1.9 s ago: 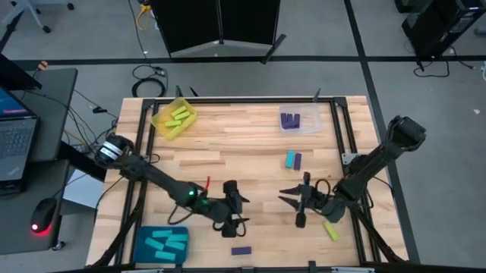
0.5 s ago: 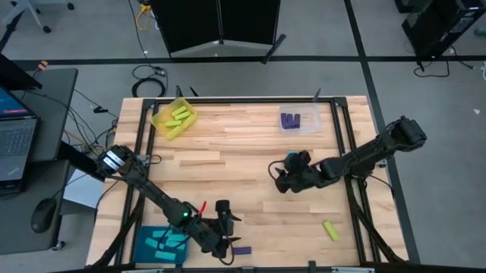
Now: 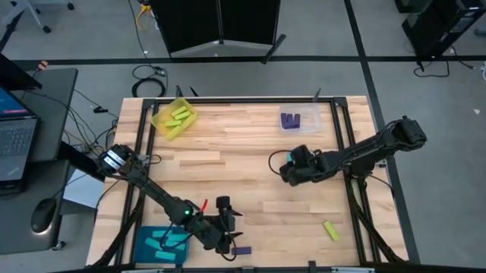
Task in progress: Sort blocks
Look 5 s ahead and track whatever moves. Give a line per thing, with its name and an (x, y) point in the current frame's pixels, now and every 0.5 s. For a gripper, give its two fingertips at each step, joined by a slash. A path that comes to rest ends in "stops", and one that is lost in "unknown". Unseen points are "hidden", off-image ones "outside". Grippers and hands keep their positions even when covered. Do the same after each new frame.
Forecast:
robot's left gripper: (243, 216)/(243, 233) (244, 214)/(244, 231) (244, 213)/(244, 230) (244, 213)/(244, 230) (244, 213)/(244, 230) (245, 213)/(245, 230) (245, 213)/(245, 230) (241, 218)/(241, 235) (235, 225)/(233, 241) (237, 241)/(234, 258) (240, 242)/(239, 256)
robot's right gripper: (288, 164)/(296, 159) (293, 160)/(303, 157) (297, 164)/(307, 161) (295, 165)/(304, 162) (298, 163)/(306, 161) (300, 162)/(305, 160) (297, 140)/(302, 138) (296, 111)/(301, 109) (287, 107)/(300, 100) (287, 101)/(296, 92) (292, 109)/(299, 100)

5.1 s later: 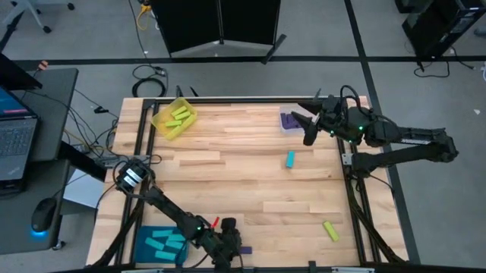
purple block: (242, 250) (247, 235) (260, 204) (274, 169) (285, 140) (295, 111) (294, 115) stops
robot's left gripper: (240, 242)/(239, 252) (244, 237)/(244, 243) (256, 206)/(255, 212) (276, 145)/(278, 150) (288, 110)/(290, 113) (292, 111)/(295, 114) (287, 103)/(295, 114) (272, 107)/(276, 114) (234, 129)/(237, 137) (225, 137)/(228, 145) (225, 136)/(228, 145)
robot's right gripper: (291, 112)/(297, 103) (290, 135)/(292, 124) (300, 162)/(298, 150) (303, 168)/(301, 157) (304, 171)/(302, 159) (302, 175)/(300, 163) (299, 169)/(298, 158) (303, 159)/(306, 149) (285, 174)/(287, 166) (319, 225)/(321, 218) (326, 232)/(334, 221)

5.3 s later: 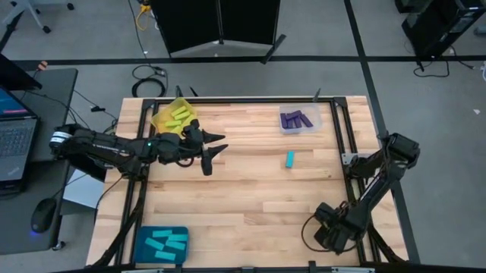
yellow block: hidden hidden hidden (238, 164) (217, 147) (192, 123) (186, 102) (189, 86) (187, 93) (186, 101) (183, 108)
robot's left gripper: (225, 136)/(228, 145) (225, 137)/(228, 145) (222, 136)/(225, 145) (208, 134)/(210, 143) (183, 122)/(183, 132) (178, 120)/(178, 129) stops
robot's right gripper: (326, 232)/(334, 222) (325, 229)/(328, 225) (306, 215)/(309, 211) (257, 188)/(259, 182) (214, 141)/(216, 136) (177, 126)/(179, 122) (180, 97)/(183, 94) (187, 81)/(190, 79) (184, 99)/(186, 96) (185, 96)/(188, 94) (183, 100)/(188, 94)

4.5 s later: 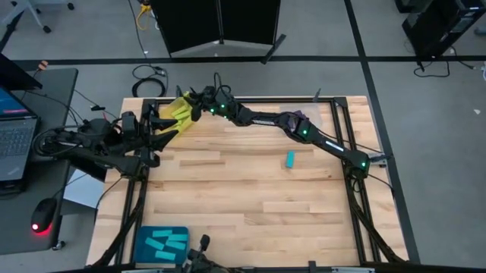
yellow block: (186, 101) (183, 108) (183, 114) stops
robot's left gripper: (178, 121)/(178, 130) (178, 121)/(178, 130) (178, 121)/(178, 130) (179, 124)/(179, 134) (182, 127)/(182, 137) (228, 131)/(232, 137) (270, 144)/(275, 152) (287, 146)/(297, 158) (286, 150)/(296, 162) (283, 153)/(291, 163) (285, 157)/(287, 160)
robot's right gripper: (185, 96)/(188, 94) (183, 100)/(188, 94) (181, 103)/(184, 97) (179, 98)/(179, 98) (196, 109)/(196, 109) (260, 112)/(260, 112) (290, 107)/(290, 107) (300, 106)/(300, 105) stops

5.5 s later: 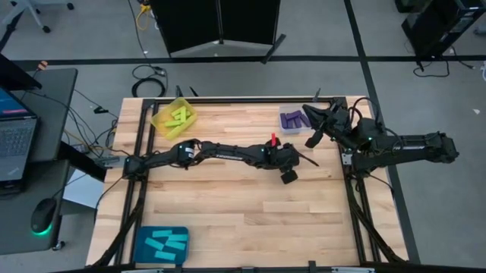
teal block: hidden hidden hidden (183, 235) (173, 240) (164, 244) stops
robot's left gripper: (288, 156)/(290, 160) (288, 159)/(290, 164) (236, 184)/(236, 189) (176, 241)/(174, 246) (159, 242)/(158, 247) (161, 233)/(160, 247) (199, 203)/(198, 210) (211, 178)/(211, 178) (203, 164)/(203, 164) (197, 162)/(197, 162) (193, 162)/(193, 162)
robot's right gripper: (303, 106)/(303, 106) (304, 105)/(304, 105) (305, 105)/(305, 104) (304, 105)/(305, 104) (306, 103)/(306, 103) (304, 104)/(305, 104) (278, 147)/(278, 147) (281, 159)/(281, 159) (289, 166)/(289, 166) (294, 162)/(294, 162) (302, 161)/(302, 161)

